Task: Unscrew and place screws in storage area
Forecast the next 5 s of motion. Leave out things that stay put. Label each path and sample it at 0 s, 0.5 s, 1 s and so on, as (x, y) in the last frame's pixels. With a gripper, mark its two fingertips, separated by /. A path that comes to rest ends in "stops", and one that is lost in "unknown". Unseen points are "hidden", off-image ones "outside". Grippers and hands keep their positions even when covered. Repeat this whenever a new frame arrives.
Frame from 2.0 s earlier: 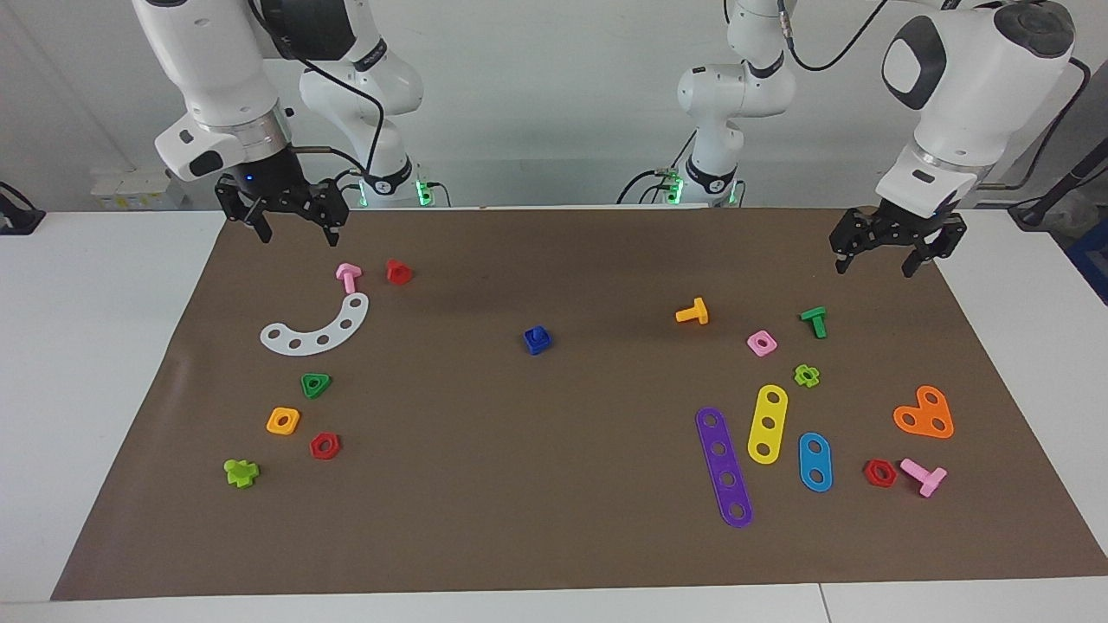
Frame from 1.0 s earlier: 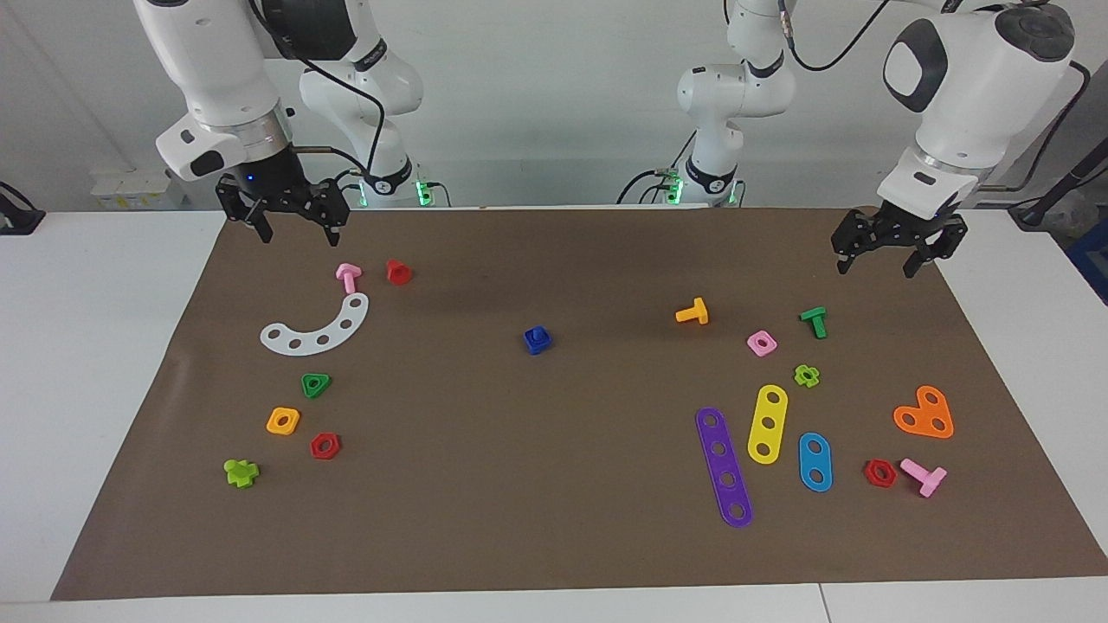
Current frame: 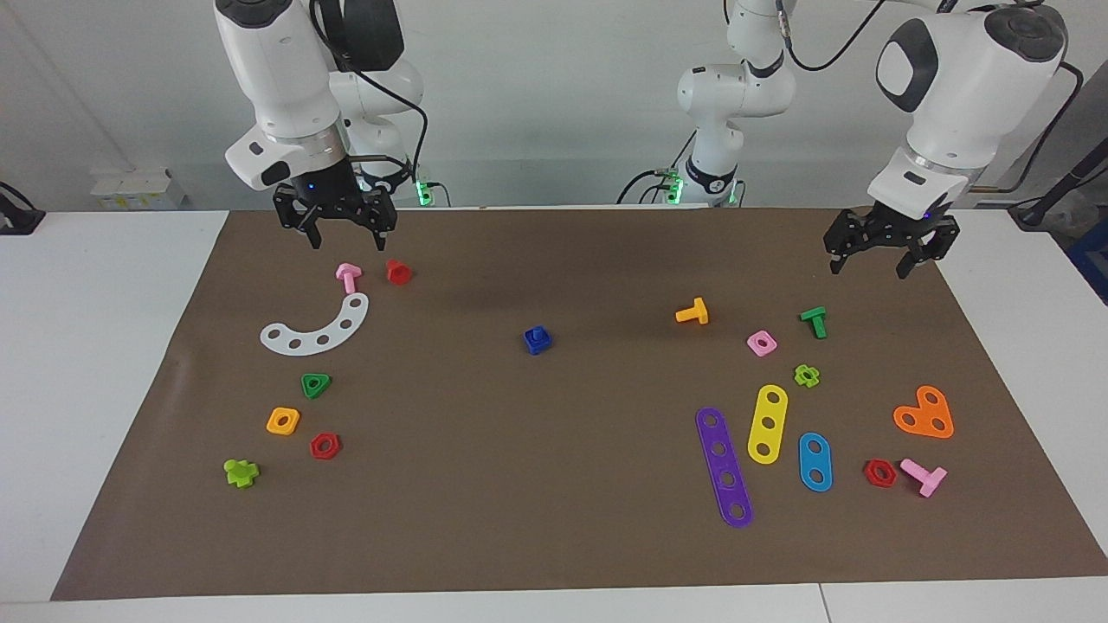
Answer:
robot's left gripper: (838, 269)/(900, 272) (798, 269)/(858, 272) (722, 275)/(779, 279) (616, 302)/(666, 302) (559, 320)/(602, 314) (531, 330)/(569, 320) (529, 340)/(562, 328) (527, 345)/(557, 334) (522, 342)/(549, 333) stops
robot's right gripper: (318, 244)/(378, 246) (302, 245)/(362, 248) (298, 246)/(358, 248) (284, 245)/(345, 248) (261, 239)/(324, 243) stops

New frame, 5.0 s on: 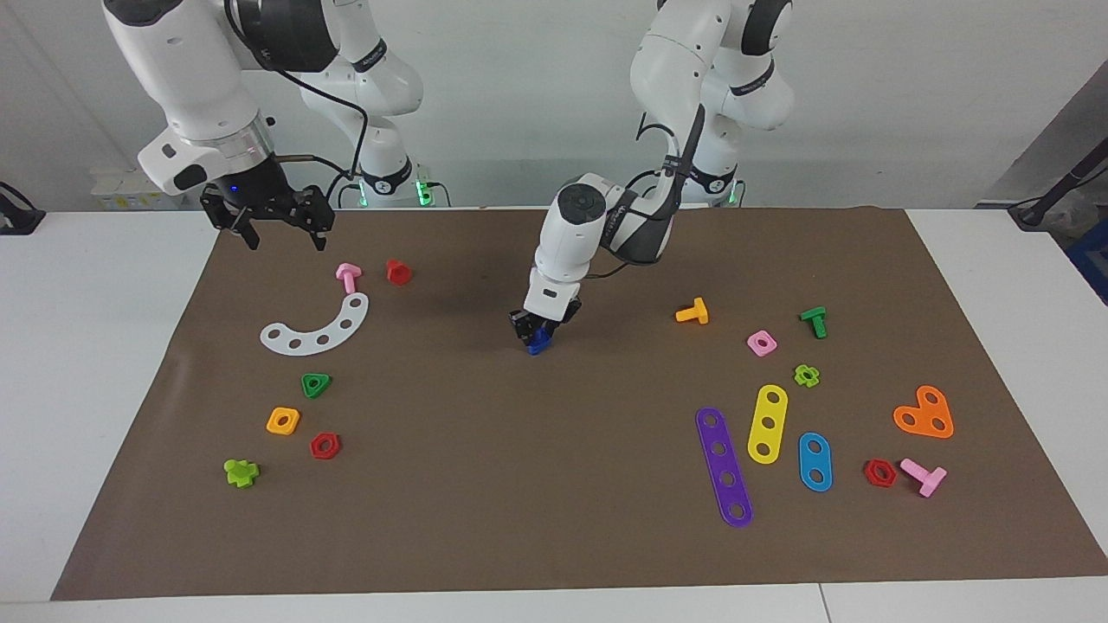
blue square nut: (537, 336) (548, 336) (613, 352) (660, 364) (706, 376) (717, 379) stops
blue triangular-head screw: (538, 343) (538, 343) (538, 343) (538, 343) (538, 343) (538, 343) (538, 343) (536, 344) (470, 351) (423, 360) (389, 375)
robot's left gripper: (525, 342)/(544, 335) (534, 338)/(554, 330) (601, 356)/(622, 348) (674, 366)/(696, 365) (711, 367)/(736, 370) (738, 341)/(784, 346) (817, 277)/(873, 279) (834, 225)/(892, 226) (827, 221)/(884, 220) (843, 238)/(903, 238) (854, 241)/(913, 241)
robot's right gripper: (257, 244)/(319, 246) (257, 245)/(320, 247) (311, 267)/(372, 263) (414, 298)/(470, 294) (492, 325)/(539, 321) (519, 334)/(556, 329) (521, 336)/(551, 332) (527, 338)/(537, 337) (453, 340)/(463, 340) (398, 354)/(408, 354) (373, 370)/(383, 370)

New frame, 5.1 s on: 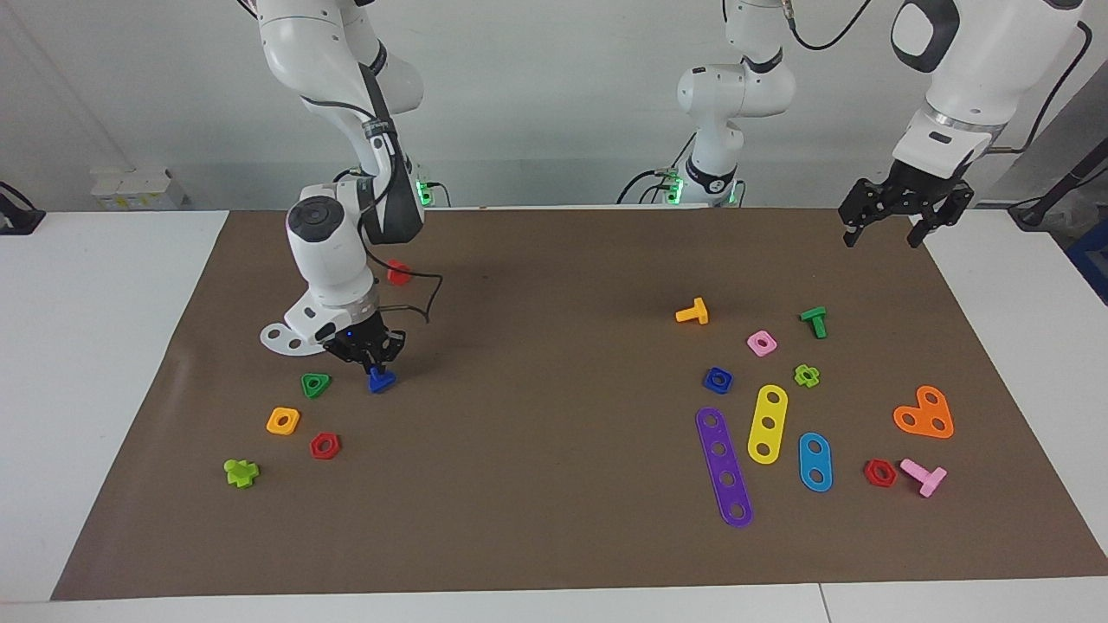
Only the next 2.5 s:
robot's right gripper: (371, 371)/(380, 370) (359, 370)/(391, 369) (315, 326)/(370, 327) (279, 265)/(343, 268) (270, 235)/(334, 239) (261, 234)/(324, 238)

